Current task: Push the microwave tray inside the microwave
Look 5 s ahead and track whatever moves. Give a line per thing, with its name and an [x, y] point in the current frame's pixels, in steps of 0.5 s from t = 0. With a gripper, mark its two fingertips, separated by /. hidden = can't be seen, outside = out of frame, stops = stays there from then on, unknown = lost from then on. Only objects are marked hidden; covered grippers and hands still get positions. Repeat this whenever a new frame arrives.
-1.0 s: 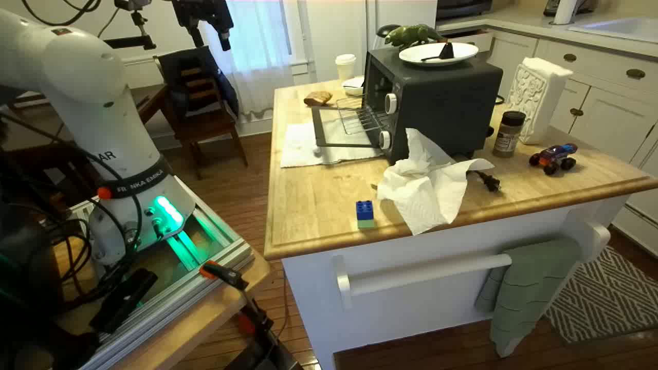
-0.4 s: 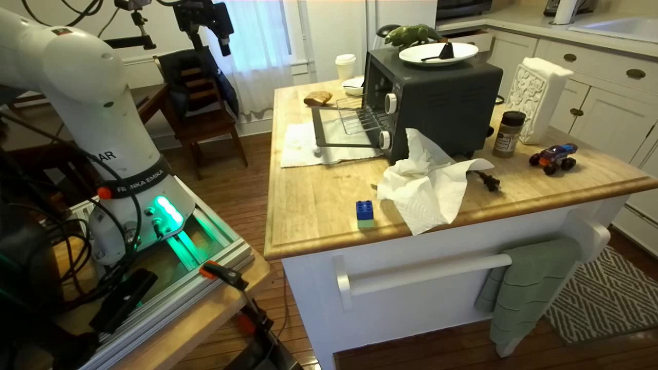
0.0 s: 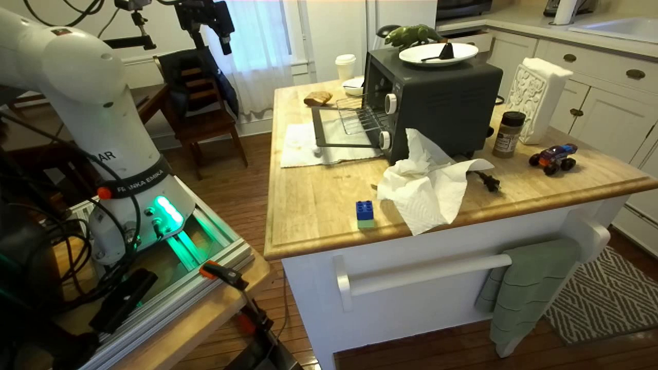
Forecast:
wire oven rack tray: [364, 114] [364, 114] [364, 114] [364, 114] [364, 114] [365, 114] [373, 113] [380, 112] [386, 111] hidden hidden
gripper: [227, 54]/[204, 50] [260, 70]/[246, 63] [285, 97]/[280, 89] [303, 110]/[302, 107] [316, 113]/[316, 113] [328, 119]/[328, 119] [338, 122]/[337, 122] [353, 118]/[353, 118] [368, 118]/[368, 118] [380, 120]/[380, 119] [380, 120]/[380, 120]

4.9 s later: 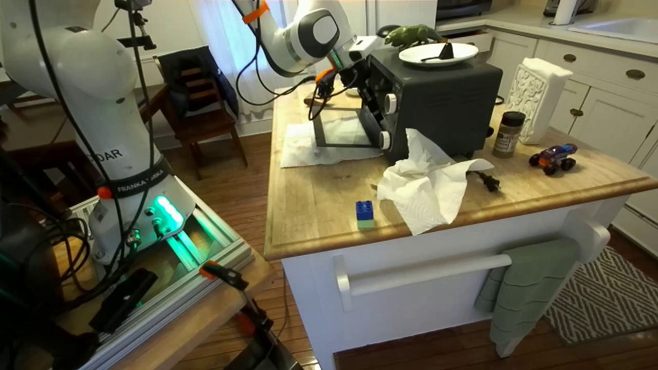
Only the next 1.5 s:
gripper: [381, 120]/[381, 120] [364, 122]/[364, 122] [347, 114]/[347, 114] [327, 88]/[326, 87]

